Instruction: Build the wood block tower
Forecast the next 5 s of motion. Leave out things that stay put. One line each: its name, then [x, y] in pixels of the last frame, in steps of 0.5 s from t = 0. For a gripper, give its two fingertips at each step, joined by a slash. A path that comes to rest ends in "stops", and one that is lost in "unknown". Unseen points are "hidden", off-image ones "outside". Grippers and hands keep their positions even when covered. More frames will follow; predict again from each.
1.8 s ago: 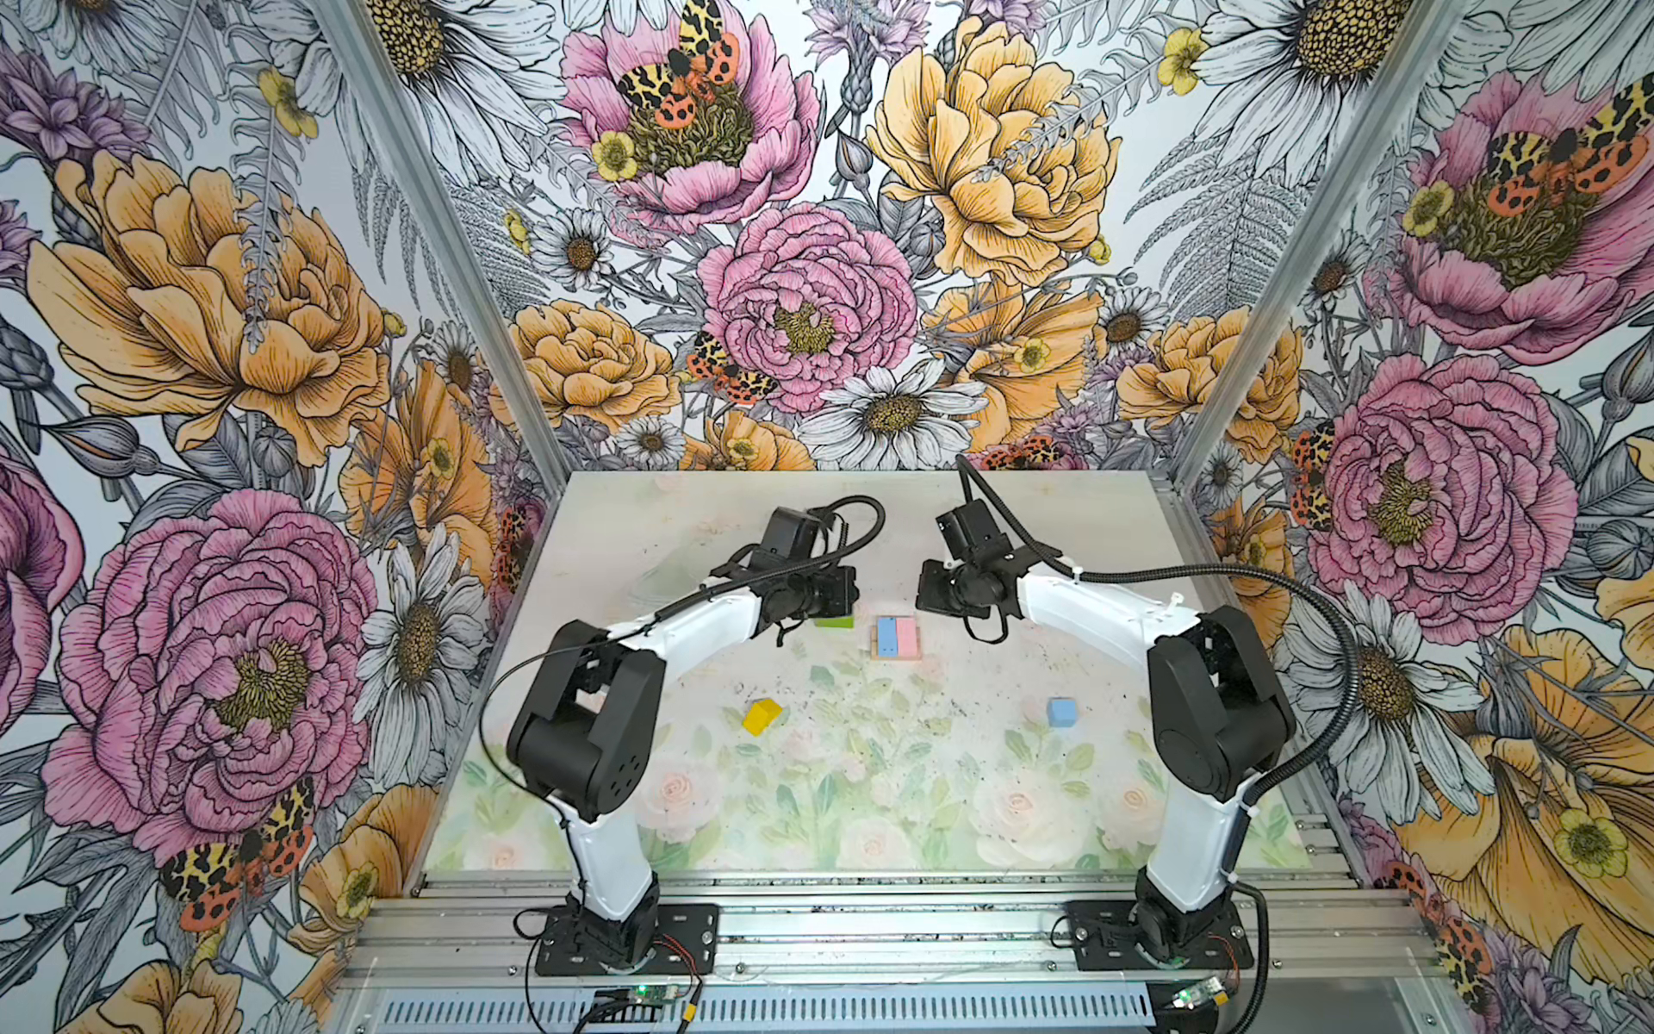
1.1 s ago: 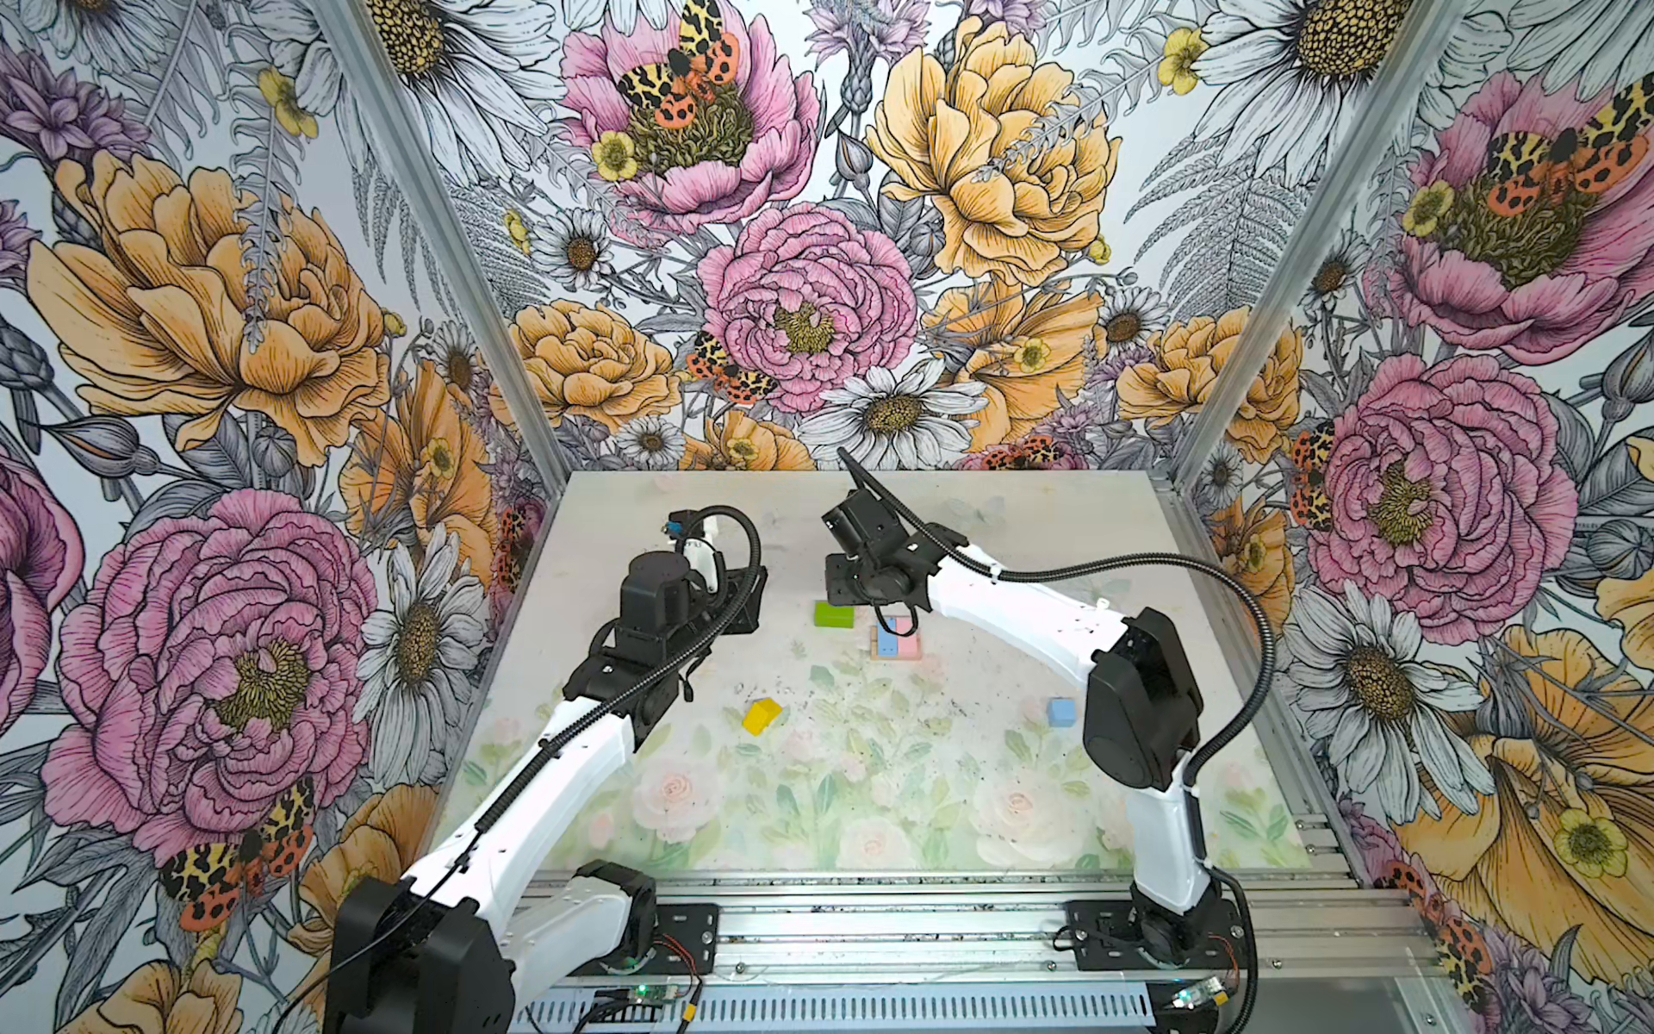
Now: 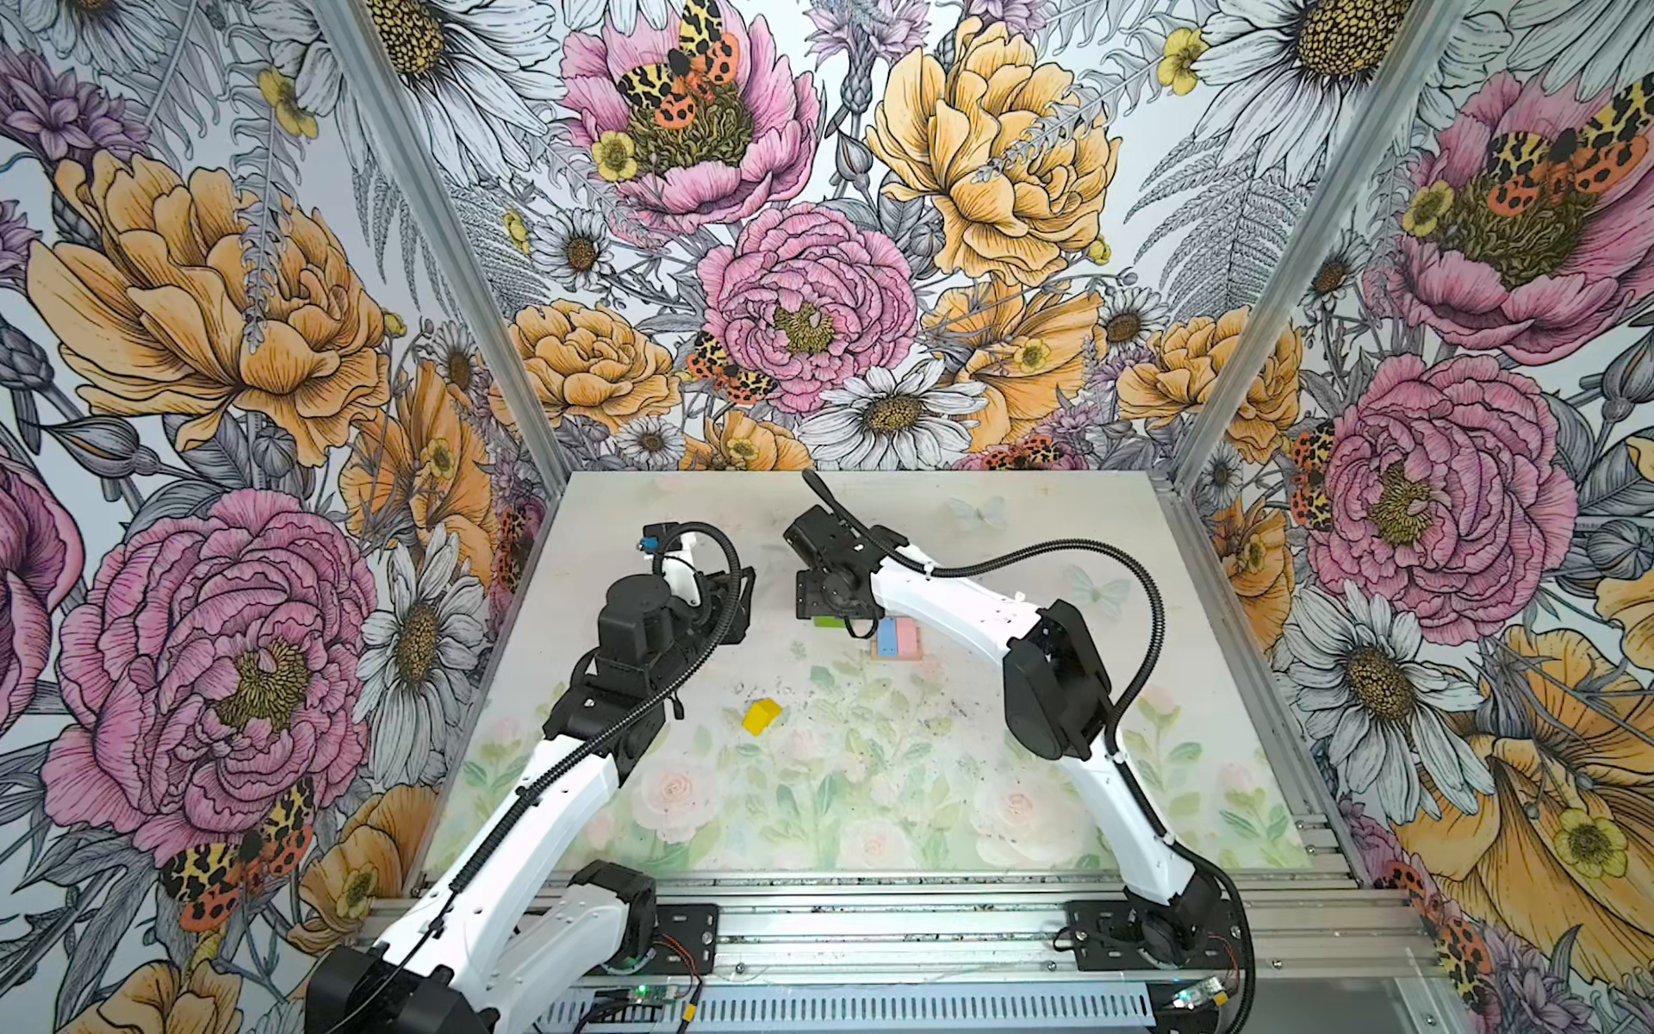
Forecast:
right gripper: [819, 618]/[819, 592] [819, 618]/[819, 592] [822, 620]/[822, 595] [824, 620]/[824, 597] [827, 620]/[827, 600] [830, 623]/[830, 602] [830, 623]/[830, 602] [811, 636]/[811, 615] [827, 628]/[827, 607] [874, 635]/[874, 614] [886, 636]/[886, 615]

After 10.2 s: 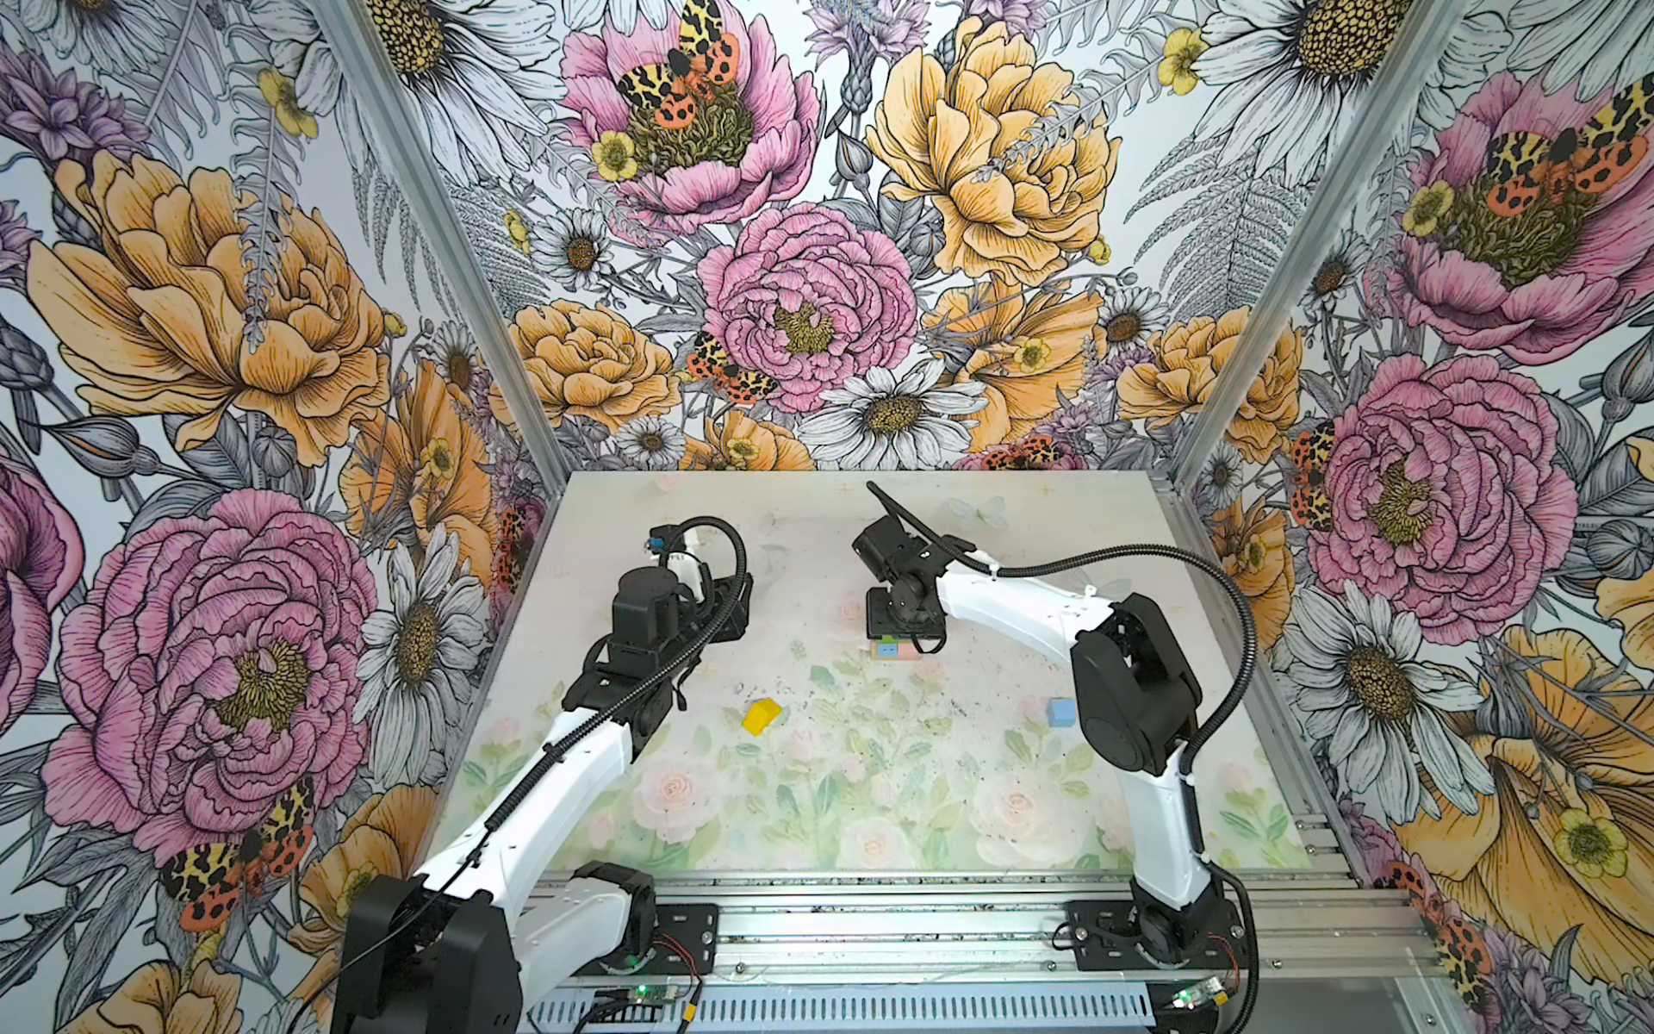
left gripper: [747, 592]/[742, 633] [747, 592]/[742, 633] [747, 592]/[742, 633] [747, 592]/[742, 633] [747, 592]/[742, 633] [747, 592]/[742, 633] [747, 592]/[742, 633] [747, 592]/[742, 633] [747, 592]/[742, 633] [764, 590]/[757, 630] [798, 591]/[790, 630]
right gripper: [894, 638]/[894, 618] [894, 638]/[894, 618] [894, 638]/[894, 618] [894, 638]/[894, 618] [894, 638]/[894, 618] [894, 638]/[894, 618] [893, 638]/[893, 615] [892, 638]/[892, 610] [885, 626]/[885, 598] [946, 632]/[948, 601] [1011, 670]/[1015, 639]

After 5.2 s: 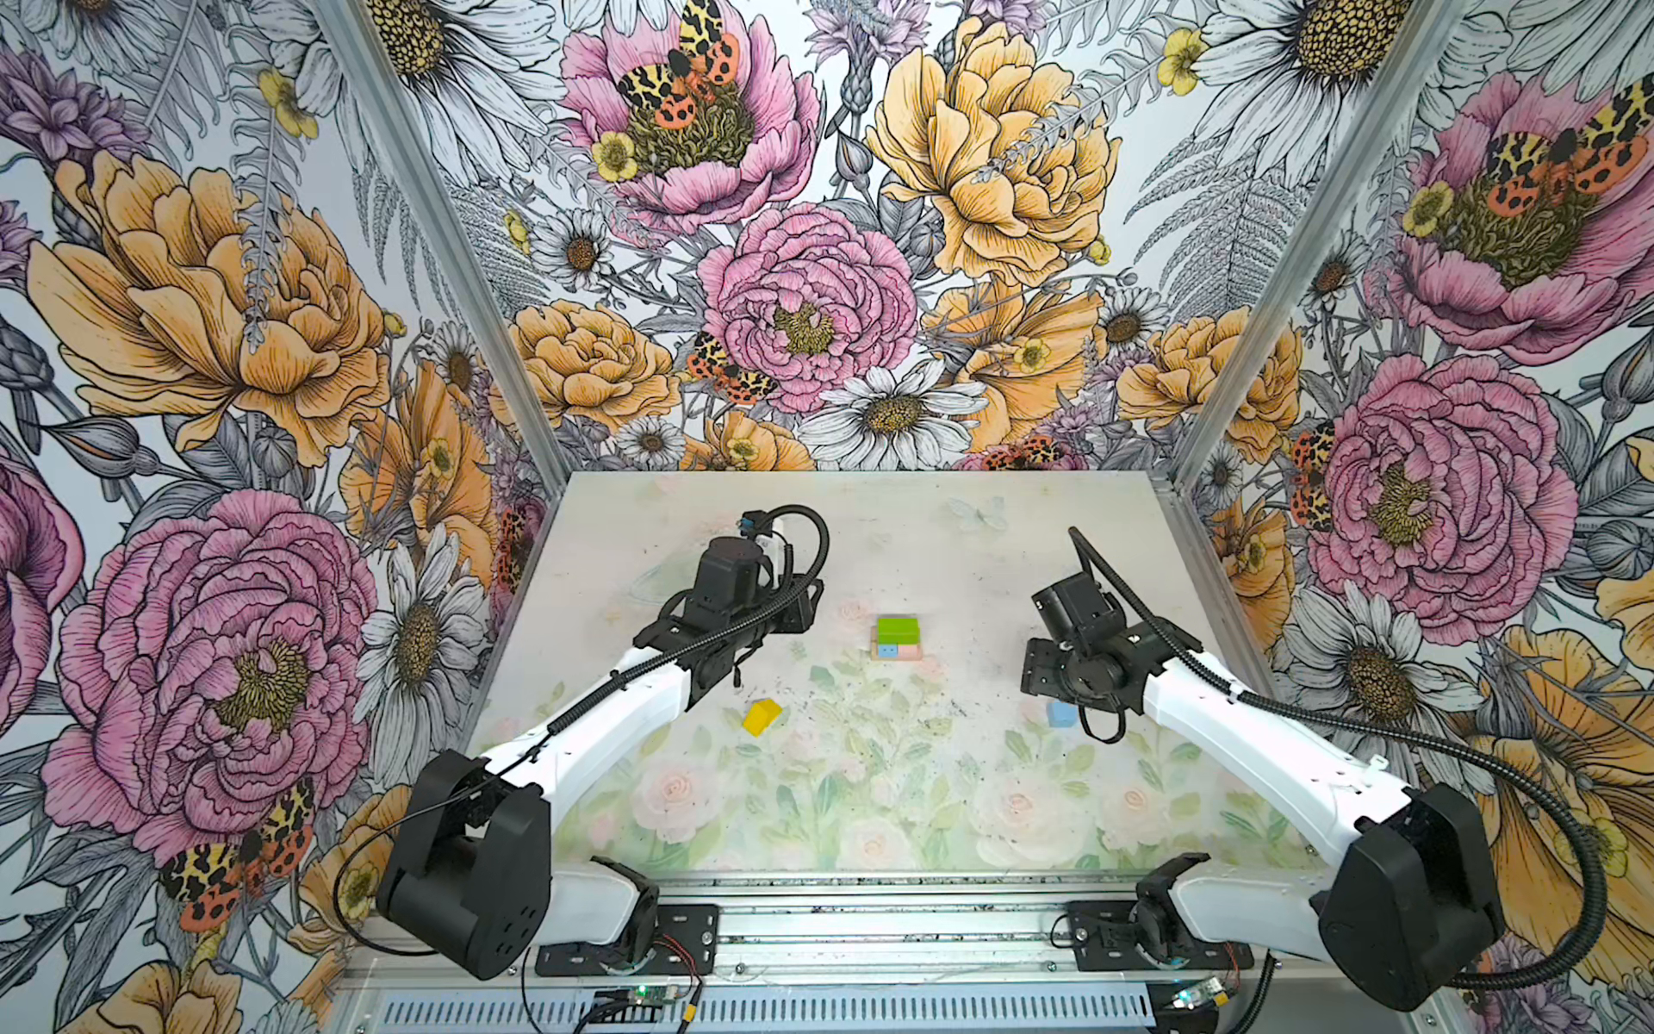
left gripper: [814, 592]/[806, 631] [793, 607]/[793, 644] [760, 688]/[778, 721] [753, 701]/[776, 728] [751, 709]/[775, 732] [752, 709]/[771, 729] [748, 699]/[761, 721] [753, 687]/[756, 711] [751, 678]/[748, 704] [738, 649]/[740, 676] [730, 623]/[738, 652]

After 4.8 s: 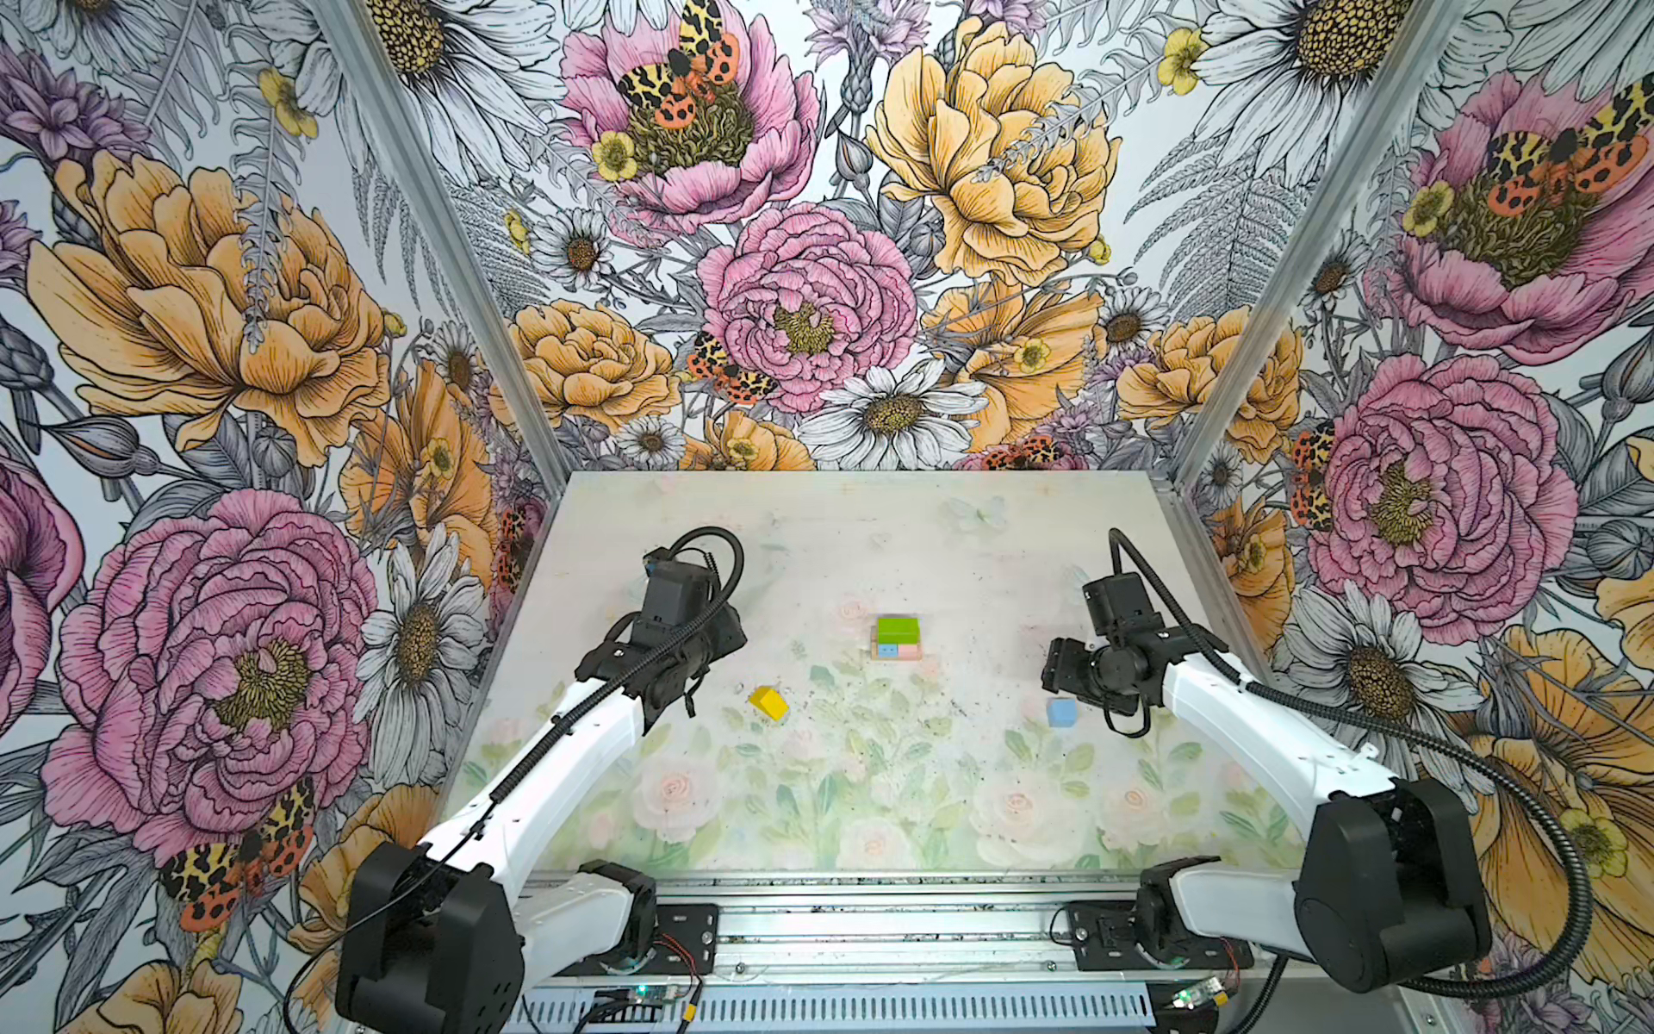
light blue cube: [1062, 711] [1062, 711] [1062, 711] [1062, 711] [1062, 711] [1061, 711] [1060, 711] [1054, 706] hidden hidden [905, 618]
right gripper: [1049, 690]/[1057, 659] [1054, 705]/[1059, 674] [1056, 714]/[1060, 685] [1057, 719]/[1060, 691] [1057, 719]/[1060, 695] [1057, 719]/[1060, 698] [1057, 719]/[1060, 698] [1041, 700]/[1043, 679] [987, 633]/[987, 613] [948, 629]/[948, 609] [910, 624]/[910, 606]

